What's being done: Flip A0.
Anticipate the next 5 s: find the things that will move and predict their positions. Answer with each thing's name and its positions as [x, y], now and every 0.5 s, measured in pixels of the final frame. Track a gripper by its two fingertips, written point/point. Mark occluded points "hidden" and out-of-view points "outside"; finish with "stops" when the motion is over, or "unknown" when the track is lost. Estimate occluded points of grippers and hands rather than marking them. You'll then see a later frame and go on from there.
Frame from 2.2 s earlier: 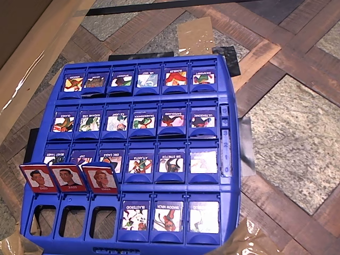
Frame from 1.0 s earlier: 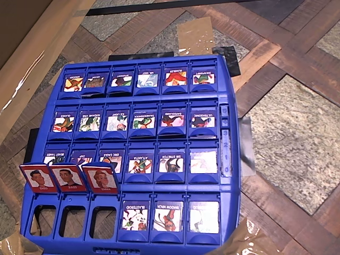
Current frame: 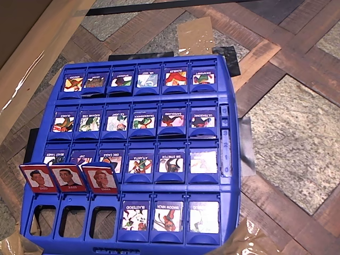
blue flap with character card: [39, 178] [39, 178] [39, 178] [39, 178] [39, 178] [39, 193] [40, 215] stops
red gripper: outside outside outside [44, 117]/[44, 110] [55, 132]/[56, 126] [49, 146]/[50, 140] [35, 159]/[36, 152] [16, 151]/[16, 145] outside outside outside

